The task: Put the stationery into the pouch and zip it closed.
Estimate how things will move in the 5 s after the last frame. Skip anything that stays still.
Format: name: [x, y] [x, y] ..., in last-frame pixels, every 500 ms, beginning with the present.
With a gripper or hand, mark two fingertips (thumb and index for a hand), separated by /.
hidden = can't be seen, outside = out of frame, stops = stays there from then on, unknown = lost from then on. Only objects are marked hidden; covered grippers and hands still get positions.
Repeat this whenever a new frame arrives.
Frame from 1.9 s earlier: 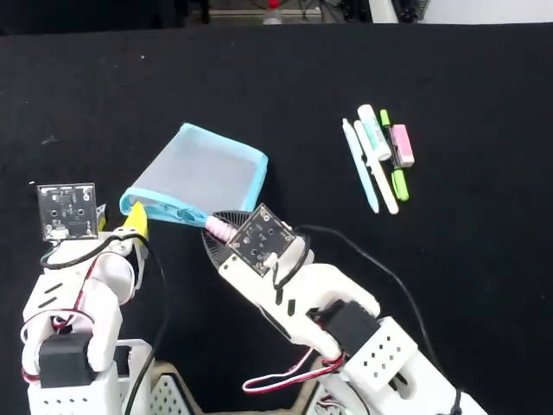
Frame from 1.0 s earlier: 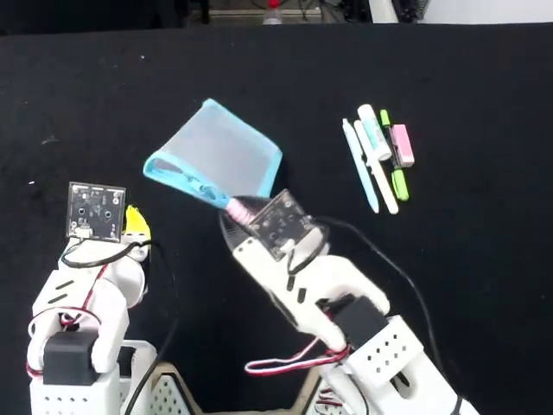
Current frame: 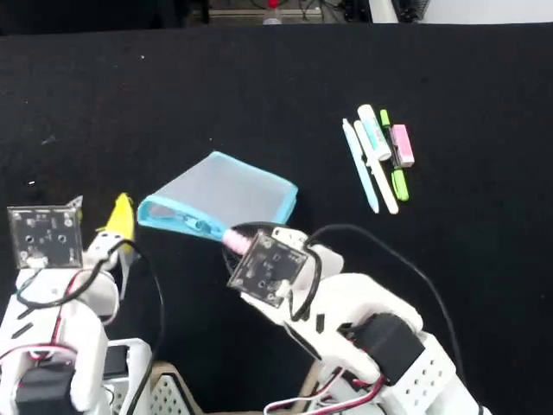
blue mesh zipper pouch: [218, 196] [214, 207] [214, 207] [211, 205] [207, 204] [204, 202] [203, 203] [201, 202] [201, 202] [202, 198] [202, 194]
left gripper: [82, 196]/[124, 193] [118, 204]/[158, 210] [132, 207]/[165, 208] [137, 205]/[162, 206] [141, 202]/[159, 203] [145, 201]/[156, 201] stops
right gripper: [222, 244]/[232, 227] [226, 247]/[235, 228] [231, 248]/[241, 228] [254, 251]/[265, 229] [278, 255]/[289, 230] [296, 262]/[310, 230] [286, 291]/[312, 228] [297, 234]/[335, 195] [361, 175]/[410, 152] [330, 206]/[354, 185] [222, 227]/[246, 187]

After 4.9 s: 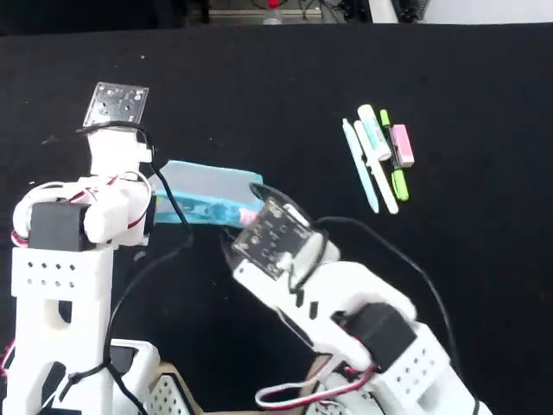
blue mesh zipper pouch: [202, 194] [203, 197] [204, 200] [210, 202] [211, 198] [210, 193] [208, 189] [197, 189] stops
left gripper: [146, 200]/[156, 201] [146, 200]/[156, 201] [147, 200]/[156, 201] [149, 200]/[159, 201] [151, 200]/[161, 201] [153, 200]/[163, 200] [152, 199]/[162, 199] [141, 193]/[149, 193] stops
right gripper: [224, 227]/[250, 183] [216, 226]/[232, 200] [209, 225]/[215, 216] [222, 233]/[229, 226] [239, 223]/[246, 216] [258, 208]/[265, 202] [270, 194]/[278, 189] [259, 187]/[267, 181] [250, 192]/[258, 185] [259, 203]/[274, 193] [316, 180]/[350, 167]

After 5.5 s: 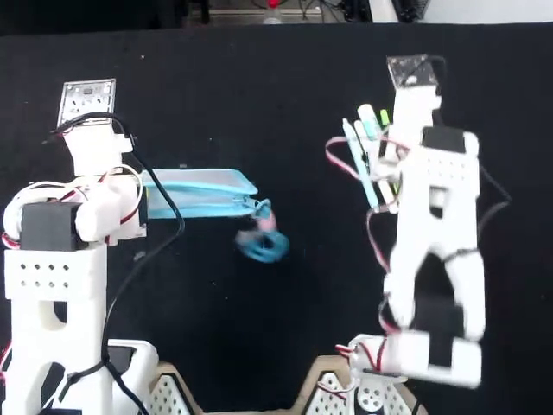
right gripper: [383, 147]/[416, 140] [387, 149]/[419, 145] [389, 149]/[417, 145] [395, 153]/[420, 150] [405, 161]/[429, 159] [406, 160]/[429, 158] [408, 159]/[428, 157] [436, 169]/[455, 167] [473, 192]/[493, 190] [475, 197]/[493, 188] [458, 191]/[476, 181]

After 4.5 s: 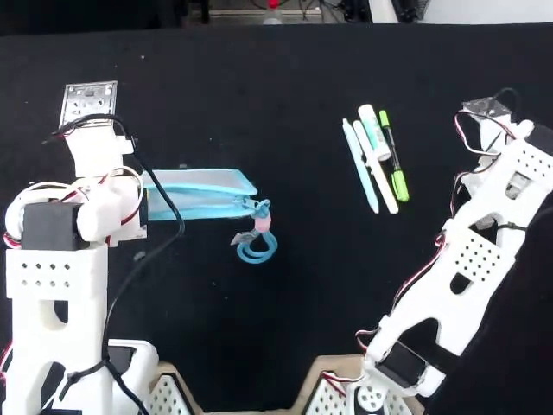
right gripper: [475, 197]/[493, 188] [458, 191]/[476, 181] [452, 188]/[469, 178] [460, 192]/[477, 182] [464, 198]/[482, 188] [443, 223]/[463, 216] [443, 224]/[464, 218] [444, 224]/[464, 217] [428, 221]/[448, 214] [386, 217]/[409, 207] [344, 213]/[369, 199]

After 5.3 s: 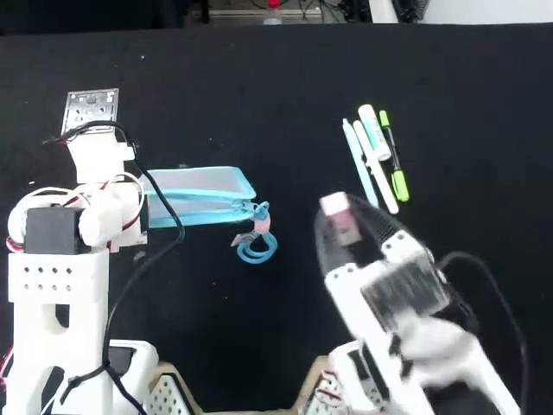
pink eraser: [340, 219] [253, 203] [209, 199] [208, 201] [207, 203] [204, 204] [202, 205] stops
right gripper: [319, 210]/[346, 195] [236, 205]/[257, 186] [196, 205]/[213, 185] [195, 207]/[212, 187] [194, 209]/[210, 189] [219, 204]/[237, 184] [250, 198]/[272, 178] [281, 192]/[306, 172] [307, 176]/[334, 159] [332, 157]/[361, 145] [356, 138]/[388, 130]

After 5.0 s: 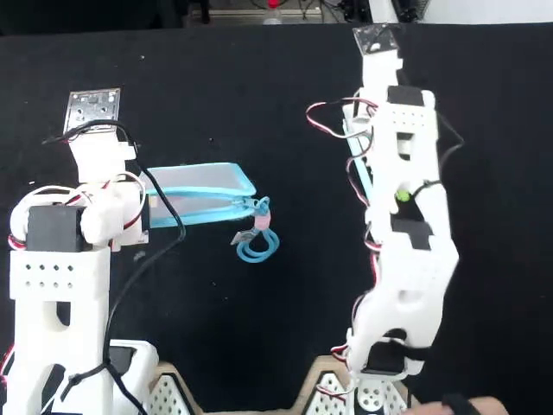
white and teal glue stick: hidden hidden [364, 131] [364, 133] [366, 138] [361, 149] [352, 183] [348, 238] [350, 266] [351, 266] [355, 265]
right gripper: [356, 138]/[388, 130] [356, 139]/[385, 130] [355, 140]/[383, 130] [354, 140]/[377, 131] [355, 141]/[374, 133] [350, 150]/[369, 142] [341, 182]/[359, 173] [337, 236]/[354, 227] [340, 263]/[357, 254] stops
human hand on the right: [432, 413]/[403, 413] [425, 413]/[390, 395] [417, 412]/[378, 376] [423, 413]/[384, 386] outside outside outside outside outside outside outside

